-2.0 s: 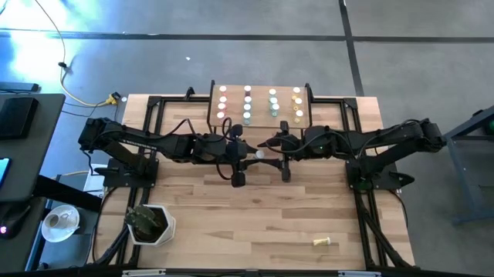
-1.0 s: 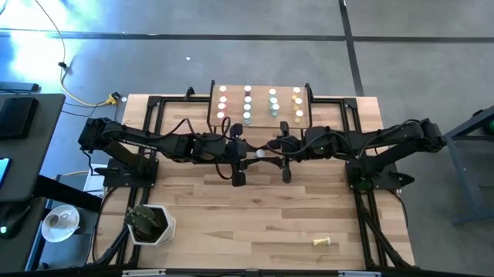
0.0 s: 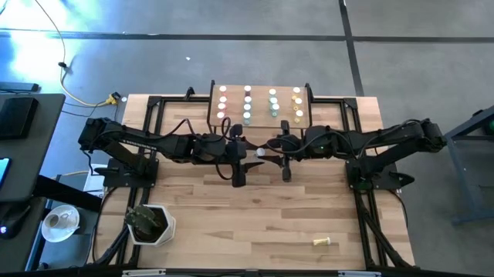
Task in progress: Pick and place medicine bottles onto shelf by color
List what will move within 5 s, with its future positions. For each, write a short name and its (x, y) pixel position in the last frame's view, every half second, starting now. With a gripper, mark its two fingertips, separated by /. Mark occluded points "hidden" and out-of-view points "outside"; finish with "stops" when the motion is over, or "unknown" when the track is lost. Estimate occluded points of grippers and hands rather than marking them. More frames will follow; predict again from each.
green bottle with white cap: (260, 153) (268, 147) (279, 134) (286, 117) (281, 113) (274, 118) stops
robot's left gripper: (263, 149)/(264, 162) (261, 144)/(263, 157) (257, 140)/(259, 152) (238, 132)/(240, 145) (236, 140)/(239, 151) stops
robot's right gripper: (258, 156)/(258, 149) (264, 154)/(264, 146) (276, 139)/(277, 132) (287, 112)/(289, 106) (278, 114)/(280, 109) (270, 118)/(273, 114) (270, 119)/(273, 114) (271, 118)/(274, 114) (271, 119)/(275, 113) (271, 118)/(275, 111) (275, 114)/(280, 107)

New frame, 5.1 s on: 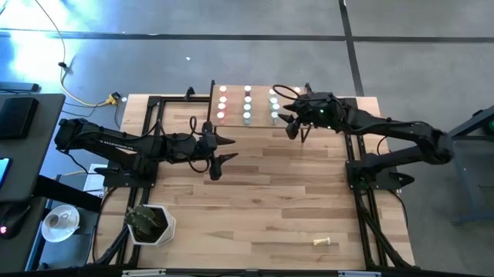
robot's left gripper: (236, 142)/(238, 153) (236, 142)/(238, 153) (235, 141)/(237, 153) (235, 141)/(237, 152) (235, 141)/(237, 152) (235, 141)/(237, 152) (235, 141)/(237, 152) (235, 141)/(237, 152) (235, 144)/(236, 156) (235, 153)/(235, 165) (234, 156)/(235, 168)
robot's right gripper: (278, 114)/(282, 107) (288, 112)/(292, 105) (301, 124)/(304, 116) (299, 135)/(301, 127) (296, 135)/(299, 128) (296, 129)/(299, 121) (295, 126)/(299, 118) (296, 131)/(299, 123) (296, 149)/(298, 141) (304, 183)/(306, 174) (313, 211)/(315, 203)

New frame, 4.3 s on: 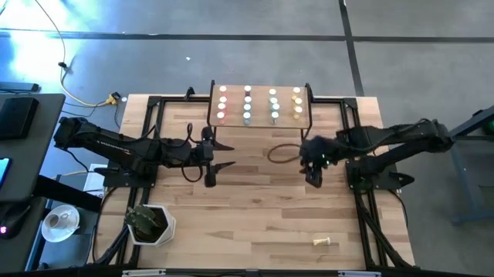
yellow bottle with white cap: (322, 242) (322, 242) (322, 242) (322, 242) (322, 242) hidden hidden hidden hidden hidden (262, 170)
robot's left gripper: (235, 149)/(236, 162) (234, 156)/(235, 168) (234, 157)/(235, 169) (234, 158)/(235, 169) (234, 158)/(235, 169) (234, 158)/(235, 169) (234, 158)/(235, 169) (234, 158)/(235, 169) (234, 158)/(235, 169) (235, 157)/(235, 170) (235, 162)/(234, 173)
robot's right gripper: (300, 170)/(301, 162) (310, 201)/(312, 193) (317, 226)/(319, 217) (322, 245)/(323, 235) (319, 248)/(319, 239) (316, 249)/(316, 239) (316, 246)/(316, 241) (311, 246)/(311, 242) (293, 237)/(294, 232) (276, 209)/(277, 205) (261, 180)/(262, 177)

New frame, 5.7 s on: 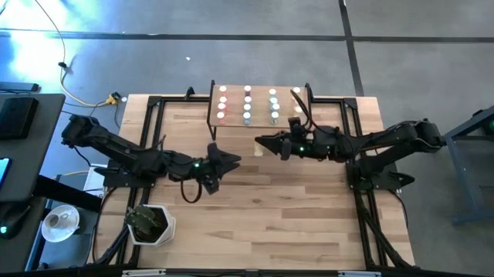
yellow bottle with white cap: (259, 147) (259, 157) (257, 166) (252, 172) (252, 172) (252, 172) (252, 172) (252, 173) (251, 171) (249, 162) (250, 160)
robot's left gripper: (241, 158)/(240, 164) (248, 157)/(246, 158) (251, 172)/(249, 170) (253, 177)/(252, 174) (254, 173)/(252, 172) (255, 171)/(254, 170) (255, 172)/(254, 171) (255, 172)/(254, 171) (254, 170)/(254, 169) (252, 158)/(252, 161) (250, 147)/(252, 152)
robot's right gripper: (256, 140)/(256, 139) (254, 148)/(254, 147) (254, 157)/(255, 156) (247, 165)/(248, 165) (246, 164)/(247, 164) (247, 164)/(247, 164) (247, 164)/(247, 165) (247, 164)/(247, 164) (246, 155)/(246, 153) (257, 145)/(257, 137) (266, 152)/(265, 140)

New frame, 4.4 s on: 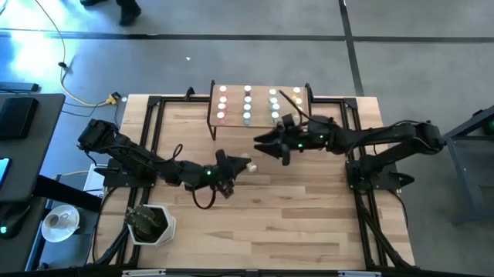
yellow bottle with white cap: (249, 162) (250, 160) (251, 158) (252, 157) (252, 157) (252, 156) (254, 155) (254, 155) (254, 155) (254, 155) (266, 143)
robot's left gripper: (252, 161)/(252, 163) (250, 148)/(252, 153) (252, 152)/(254, 157) (253, 155)/(255, 160) (253, 155)/(255, 160) (254, 154)/(256, 160) (255, 153)/(257, 159) (255, 153)/(257, 159) (255, 153)/(257, 159) (254, 151)/(257, 161) (251, 145)/(256, 156)
robot's right gripper: (253, 146)/(253, 140) (266, 149)/(265, 138) (262, 160)/(260, 147) (255, 160)/(253, 148) (252, 164)/(250, 152) (252, 163)/(250, 151) (251, 162)/(250, 153) (250, 161)/(249, 154) (250, 161)/(249, 154) (250, 159)/(250, 152) (260, 148)/(260, 141)

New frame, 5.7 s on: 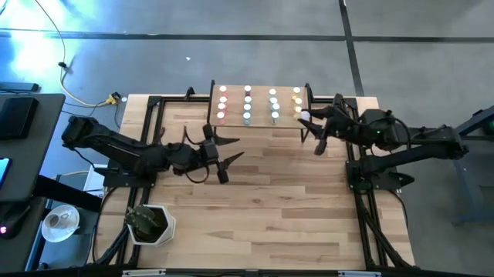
robot's left gripper: (241, 140)/(245, 152) (231, 141)/(234, 153) (234, 154)/(232, 167) (234, 153)/(232, 166) (234, 153)/(232, 166) (234, 153)/(232, 166) (234, 153)/(232, 166) (234, 153)/(233, 166) (234, 153)/(233, 166) (234, 153)/(232, 166) (222, 157)/(219, 170)

